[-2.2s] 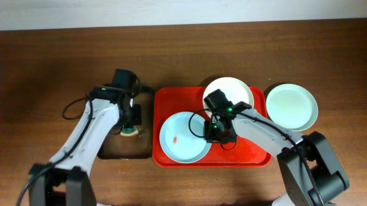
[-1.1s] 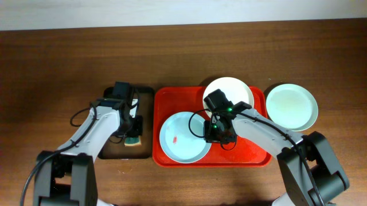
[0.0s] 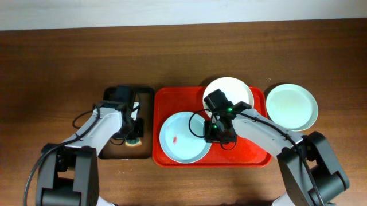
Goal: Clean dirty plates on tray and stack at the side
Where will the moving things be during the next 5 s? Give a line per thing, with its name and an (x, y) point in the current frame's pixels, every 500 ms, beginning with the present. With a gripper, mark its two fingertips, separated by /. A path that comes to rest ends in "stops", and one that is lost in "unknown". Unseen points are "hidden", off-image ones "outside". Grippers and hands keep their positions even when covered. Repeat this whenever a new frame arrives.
green and yellow sponge: (134, 136) (131, 122) (131, 122) (137, 124) (157, 126) (172, 129) (176, 130) (177, 126) (176, 121) (174, 122) (173, 127)
robot's left gripper: (134, 136)/(134, 136) (129, 120)/(129, 120) (134, 132)/(134, 132) (130, 113)/(130, 113) (152, 117)/(152, 117) (172, 128)/(172, 128) (175, 131)/(175, 131) (180, 120)/(180, 120) (176, 120)/(176, 120) (176, 120)/(176, 120) (172, 128)/(172, 128)
robot's right gripper: (207, 139)/(214, 140) (203, 138)/(211, 138) (208, 137)/(208, 137) (208, 136)/(208, 136) (208, 136)/(208, 136) (213, 138)/(213, 139) stops

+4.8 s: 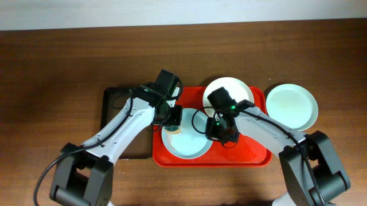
green and yellow sponge: (173, 124) (172, 131) (179, 129) (174, 132) (180, 136) (176, 126) (185, 136) (175, 131) (179, 137) (161, 139) (136, 139)
robot's left gripper: (174, 122)/(174, 122) (172, 130)/(172, 130) (183, 130)/(183, 130) (173, 128)/(173, 128) (183, 136)/(183, 136) (176, 122)/(176, 122) (184, 138)/(184, 138) (175, 125)/(175, 125) (182, 139)/(182, 139) (130, 126)/(130, 126) (129, 135)/(129, 135)

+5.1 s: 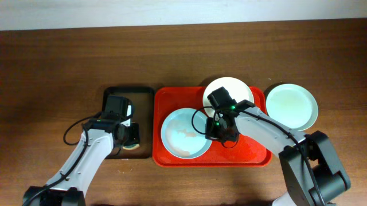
light blue plate: (186, 133) (186, 133) (186, 133) (186, 133) (186, 133) (186, 133) (186, 133) (184, 131) (176, 120) (152, 103) (132, 95)
robot's left gripper: (130, 137)/(130, 137) (126, 137)/(135, 137) (107, 112)/(137, 108) (93, 115)/(122, 104) (93, 115)/(122, 104) (93, 115)/(122, 104) (85, 114)/(112, 100) (63, 125)/(89, 106) stops
robot's right gripper: (211, 138)/(212, 138) (211, 138)/(212, 138) (208, 137)/(216, 139) (206, 137)/(217, 139) (210, 137)/(212, 138) (211, 138)/(211, 138) (211, 137)/(211, 137) (210, 136)/(210, 136) (206, 119)/(206, 119) (178, 94)/(178, 94) (161, 94)/(162, 94)

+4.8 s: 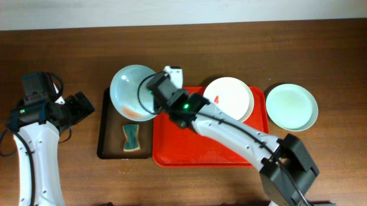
light blue plate: (138, 93) (129, 86) (121, 74) (116, 72) (115, 75) (115, 75) (125, 84) (139, 85) (224, 95) (292, 103) (292, 106)
robot's right gripper: (164, 95)/(164, 95) (161, 81)/(161, 81) (137, 69)/(138, 69) (130, 72)/(130, 72) (130, 72)/(130, 72) (130, 72)/(130, 72) (137, 79)/(137, 79) (165, 83)/(165, 83) (263, 90)/(264, 91) (315, 122)/(315, 122) (299, 115)/(315, 132)

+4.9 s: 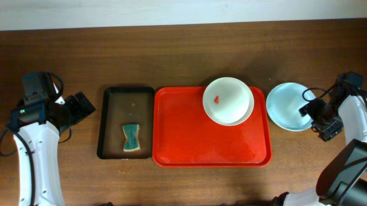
white plate with red stain: (228, 101) (228, 101) (228, 101) (228, 101) (228, 101) (206, 118) (190, 132) (189, 134) (192, 131) (194, 129) (195, 129)
robot's right gripper: (303, 117)/(318, 135) (258, 104)/(276, 111) (251, 106)/(265, 110) (250, 107)/(257, 110) (251, 110)/(251, 110) (224, 126)/(224, 126) (216, 136)/(216, 136) (213, 138)/(214, 138) (221, 130)/(221, 130) (227, 131)/(236, 131) (231, 146)/(238, 146)

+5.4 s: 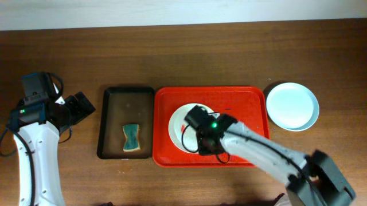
green and yellow sponge: (131, 138) (131, 138) (131, 138) (131, 138) (131, 138) (131, 138) (132, 134) (132, 121) (133, 128) (133, 134) (133, 134)
robot's left gripper: (64, 125)/(89, 106) (64, 125)/(89, 106) (80, 125)/(102, 105) (120, 135)/(135, 131) (126, 135)/(132, 134) (127, 137)/(134, 135) (131, 128)/(131, 128) (132, 124)/(132, 124) (132, 127)/(132, 127) (130, 131)/(135, 130) (131, 132)/(135, 132)
robot's right gripper: (213, 147)/(213, 147) (223, 120)/(231, 123) (215, 120)/(226, 123) (215, 119)/(226, 122) (215, 120)/(226, 123) (215, 120)/(226, 123) (214, 120)/(226, 123) (217, 130)/(225, 133) (221, 132)/(221, 133) stops

